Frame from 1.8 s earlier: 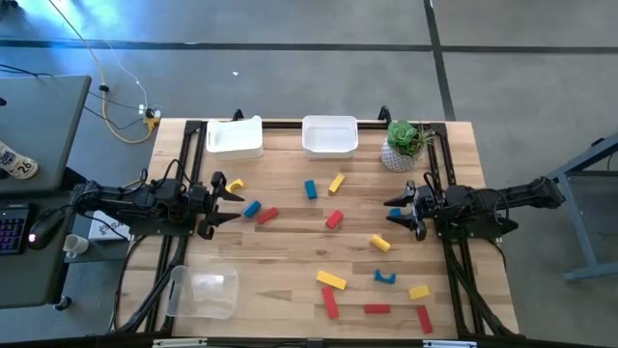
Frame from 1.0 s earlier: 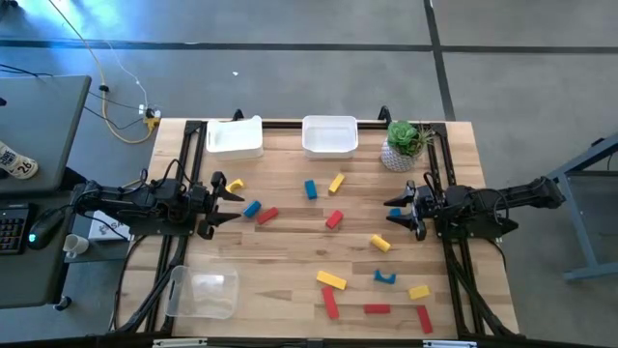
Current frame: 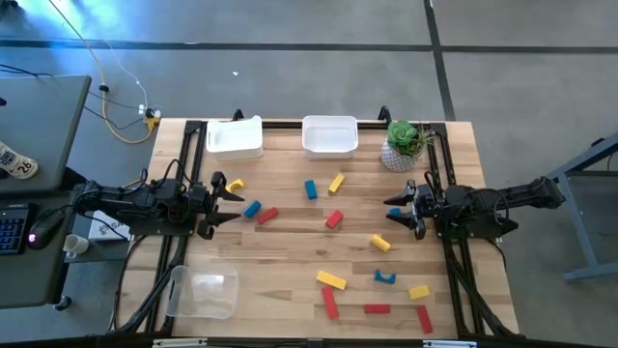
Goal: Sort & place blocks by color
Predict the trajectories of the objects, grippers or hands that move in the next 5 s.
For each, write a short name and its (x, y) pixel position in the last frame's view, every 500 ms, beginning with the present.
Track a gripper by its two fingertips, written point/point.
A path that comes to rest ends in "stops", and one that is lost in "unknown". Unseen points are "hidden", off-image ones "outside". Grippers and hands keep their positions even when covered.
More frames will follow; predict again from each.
robot's right gripper: (385, 215)/(384, 204) (385, 215)/(384, 204) (385, 215)/(384, 204) (385, 215)/(384, 204) (389, 207)/(386, 197) (395, 198)/(393, 187) (382, 221)/(385, 212) (377, 243)/(384, 235) (376, 245)/(384, 236) (378, 250)/(385, 240) (379, 247)/(382, 243)

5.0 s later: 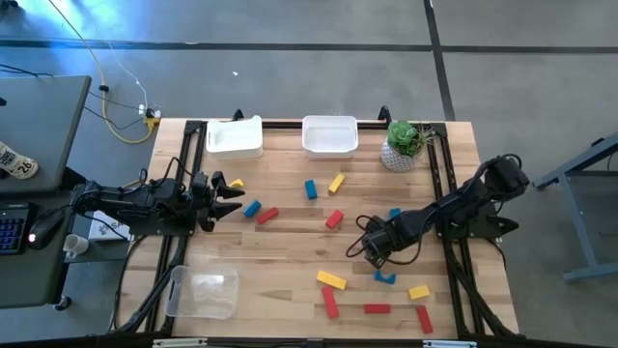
yellow cylinder block: hidden (338, 209) (337, 193) (335, 165) (333, 138) hidden (344, 139) (347, 138) stops
robot's left gripper: (244, 194)/(242, 205) (245, 193)/(243, 204) (245, 194)/(245, 205) (245, 193)/(245, 204) (245, 192)/(245, 203) (245, 192)/(245, 203) (243, 185)/(244, 197) (242, 175)/(246, 186) (251, 186)/(256, 196) (252, 196)/(258, 205) (250, 202)/(256, 211)
robot's right gripper: (379, 247)/(382, 243) (349, 232)/(351, 229) (323, 177)/(326, 173) (328, 120)/(332, 116) (330, 130)/(334, 127) (331, 138)/(336, 133) (329, 135)/(337, 129) (327, 126)/(335, 118) (329, 125)/(336, 117) (334, 127)/(342, 118) (334, 127)/(342, 119)

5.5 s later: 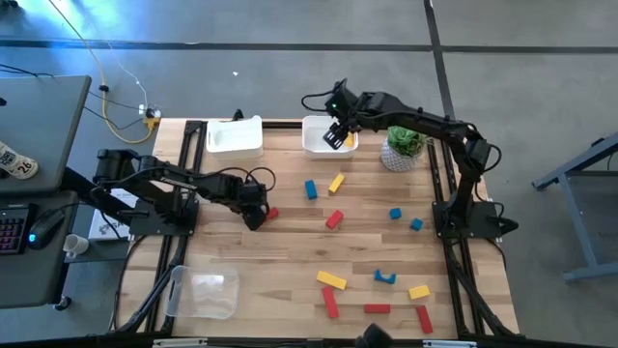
blue cylinder block: hidden hidden (254, 204) (247, 219) (235, 245) (223, 270) hidden hidden hidden hidden (215, 306)
robot's left gripper: (248, 206)/(253, 212) (249, 206)/(252, 211) (252, 203)/(255, 208) (252, 225)/(253, 229) (238, 253)/(240, 258) (219, 274)/(221, 279) (199, 289)/(202, 294) (200, 297)/(203, 302) (203, 301)/(206, 306) stops
robot's right gripper: (336, 130)/(343, 122) (329, 144)/(335, 135) (332, 174)/(337, 164) (342, 195)/(343, 183) (343, 210)/(339, 198) (339, 218)/(332, 208) (335, 223)/(328, 213) (337, 227)/(330, 217) stops

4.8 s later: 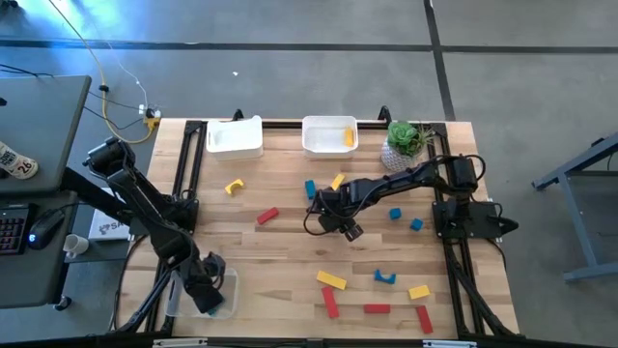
red block: hidden hidden hidden hidden (291, 215) (287, 217) (283, 219) (281, 217) (280, 214) (279, 214) (278, 206)
robot's left gripper: (203, 298)/(208, 306) (206, 303)/(210, 311) (215, 300)/(217, 309) (245, 268)/(245, 277) (263, 232)/(264, 243) (271, 216)/(273, 228) (275, 213)/(277, 224) (275, 213)/(277, 225) (276, 210)/(277, 222) (277, 208)/(279, 218) (276, 208)/(277, 214)
robot's right gripper: (336, 226)/(330, 217) (334, 224)/(332, 219) (321, 224)/(319, 219) (303, 224)/(301, 218) (294, 221)/(293, 215) (286, 223)/(285, 216) (282, 225)/(281, 219) (281, 219)/(281, 213) (280, 222)/(279, 216) (278, 220)/(278, 214) (279, 222)/(279, 207)

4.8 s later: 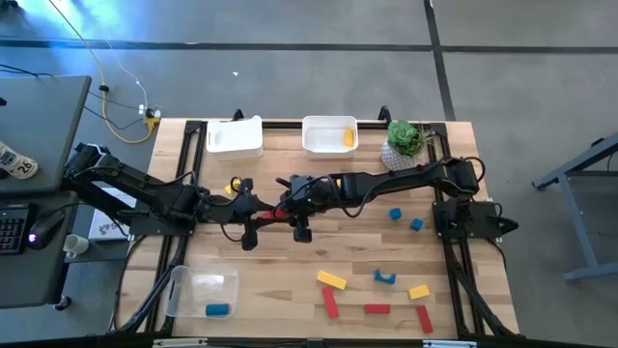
red block: (279, 214) (276, 193) (267, 158) hidden hidden (234, 143) hidden hidden (234, 141) stops
robot's left gripper: (278, 211)/(279, 217) (273, 192)/(275, 198) (263, 155)/(266, 159) (243, 134)/(248, 137) (236, 133)/(242, 136) (231, 130)/(239, 134) (243, 132)/(251, 136) (256, 146)/(261, 152) (264, 167)/(268, 174) stops
robot's right gripper: (279, 222)/(278, 213) (288, 215)/(291, 197) (298, 211)/(300, 194) (302, 201)/(306, 185) (320, 196)/(321, 180) (339, 193)/(333, 179) (342, 192)/(335, 178) (341, 193)/(334, 180) (340, 193)/(334, 180) (341, 192)/(339, 189) (336, 188)/(336, 185)

